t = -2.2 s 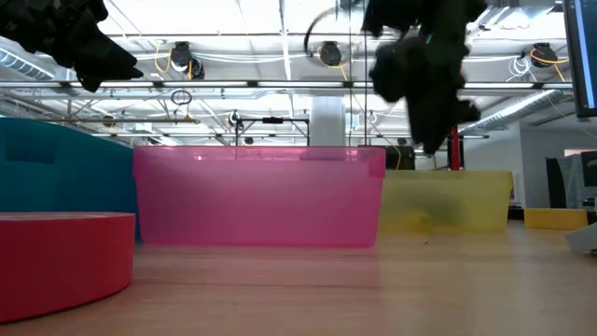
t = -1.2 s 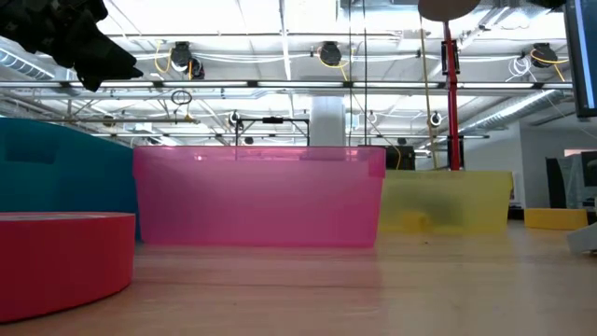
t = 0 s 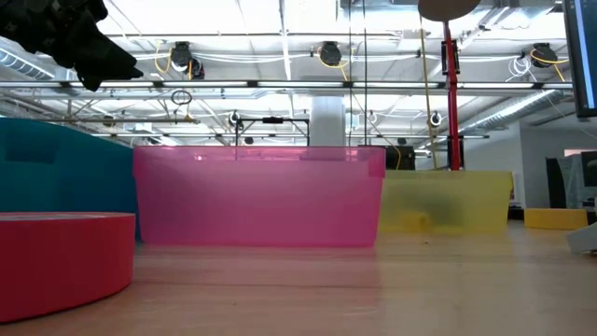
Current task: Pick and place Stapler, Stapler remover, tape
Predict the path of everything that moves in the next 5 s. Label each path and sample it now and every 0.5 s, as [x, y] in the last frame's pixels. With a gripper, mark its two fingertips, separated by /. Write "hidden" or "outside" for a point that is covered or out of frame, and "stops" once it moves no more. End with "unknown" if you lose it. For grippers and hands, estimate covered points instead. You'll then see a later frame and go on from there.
blue tape roll: hidden hidden hidden hidden hidden [420, 1] [312, 1] [264, 7] [234, 12] [230, 18] [231, 23]
robot's left gripper: [143, 78]/[139, 68] [143, 78]/[139, 68] [143, 78]/[139, 68] [143, 78]/[139, 67] [152, 54]/[149, 40] [156, 28]/[151, 9] [182, 28]/[176, 7] [215, 34]/[210, 14] [227, 33]/[221, 13] [230, 41]/[224, 22] [230, 42]/[225, 23]
robot's right gripper: outside outside outside outside outside outside outside outside outside outside outside/[223, 0]

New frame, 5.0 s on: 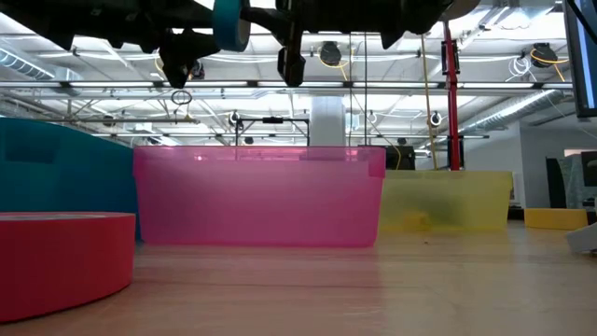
blue tape roll: [231, 23] [229, 26] [228, 24] [228, 22] [228, 21] [216, 26] [209, 29] [207, 28] [209, 30] [213, 35] [210, 31]
robot's left gripper: [230, 42]/[225, 23] [230, 43]/[224, 24] [228, 53]/[221, 31] [229, 58]/[222, 30] [230, 50]/[221, 21] [224, 58]/[211, 28] [222, 60]/[209, 29] [216, 61]/[199, 28] [206, 64]/[186, 30] [207, 65]/[188, 31] [216, 66]/[201, 35]
robot's right gripper: outside/[223, 0] outside/[220, 4] outside outside outside outside/[198, 7] [198, 5]/[199, 12] [198, 2]/[198, 9] stops

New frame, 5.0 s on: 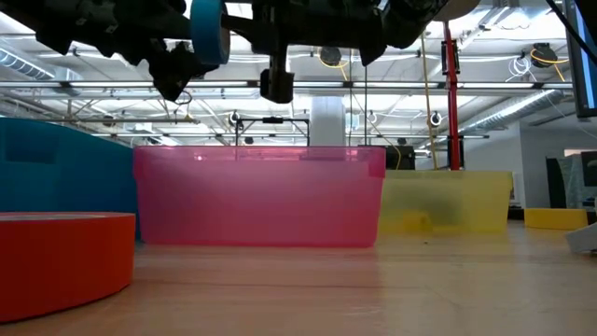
blue tape roll: [210, 31] [203, 30] [173, 80] [111, 115] hidden hidden hidden hidden hidden hidden hidden
robot's left gripper: [216, 66]/[201, 35] [228, 77]/[215, 47] [191, 100]/[189, 95] [111, 145]/[111, 142] [60, 180]/[59, 180] [56, 185]/[55, 183] [85, 158]/[85, 154] [142, 79]/[143, 67] [161, 65]/[160, 52] [167, 68]/[164, 55] [159, 85]/[155, 69]
robot's right gripper: outside/[201, 6] outside/[195, 2] outside/[208, 4] outside/[218, 20] outside/[214, 25] outside/[214, 28] outside outside [533, 93]/[553, 112] [561, 158]/[574, 162] [550, 182]/[556, 183]

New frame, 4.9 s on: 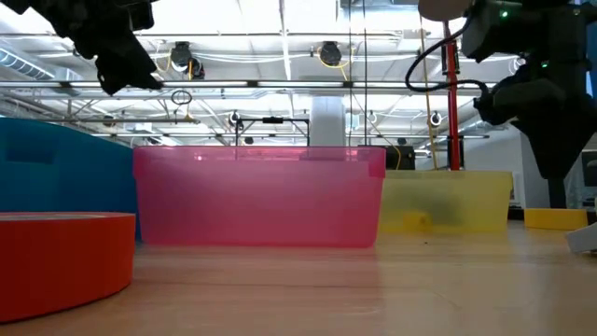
yellow tape roll: [556, 218] [556, 218] [556, 218] [556, 218] [556, 218] [560, 218] [562, 202] [483, 121] [363, 37] [298, 9] [269, 17]
robot's left gripper: [160, 89]/[157, 74] [154, 77]/[149, 61] [152, 79]/[147, 63] [152, 79]/[147, 63] [152, 79]/[147, 63] [146, 85]/[142, 69] [149, 82]/[145, 66] [163, 50]/[157, 29] [199, 41]/[193, 21] [236, 18]/[232, 4] [247, 22]/[245, 10]
robot's right gripper: [552, 180]/[559, 181] [541, 184]/[547, 184] [549, 184]/[555, 184] [545, 186]/[558, 185] [561, 208]/[566, 201] [564, 227]/[566, 219] [582, 218]/[583, 217] [454, 108]/[457, 111] outside/[335, 2] outside outside

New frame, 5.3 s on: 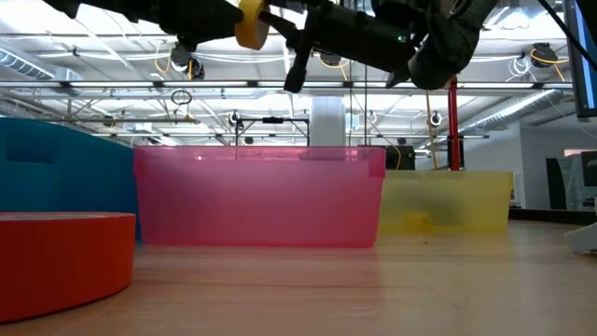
yellow tape roll: [252, 22] [243, 28] [199, 79] [132, 96] hidden hidden hidden hidden hidden hidden hidden
robot's left gripper: [246, 27]/[245, 17] [246, 23]/[244, 14] [201, 64]/[199, 61] [132, 90]/[130, 87] [130, 154]/[128, 152] [141, 192]/[140, 191] [136, 199]/[134, 193] [183, 108]/[185, 97] [191, 147]/[195, 142] [195, 166]/[198, 162] [210, 178]/[212, 175]
robot's right gripper: outside/[250, 1] [241, 1]/[240, 6] outside/[241, 7] outside outside outside outside outside outside [337, 46]/[338, 60] [380, 41]/[382, 52]

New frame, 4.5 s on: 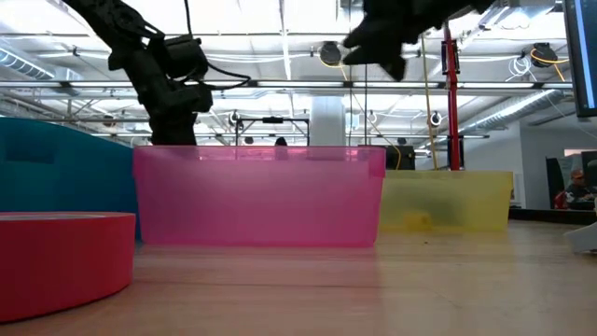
orange-red tape roll: hidden hidden hidden hidden hidden [132, 96] [76, 67] [9, 74] hidden hidden hidden
robot's left gripper: [195, 166]/[198, 162] [210, 178]/[212, 175] [201, 198]/[203, 197] [202, 198]/[205, 197] [193, 222]/[195, 224] [164, 153]/[165, 153] [78, 65]/[75, 62] outside outside outside outside
robot's right gripper: [337, 46]/[338, 60] [380, 41]/[382, 52] [391, 51]/[393, 61] [393, 47]/[396, 56] [393, 46]/[396, 56] [391, 43]/[393, 53] stops

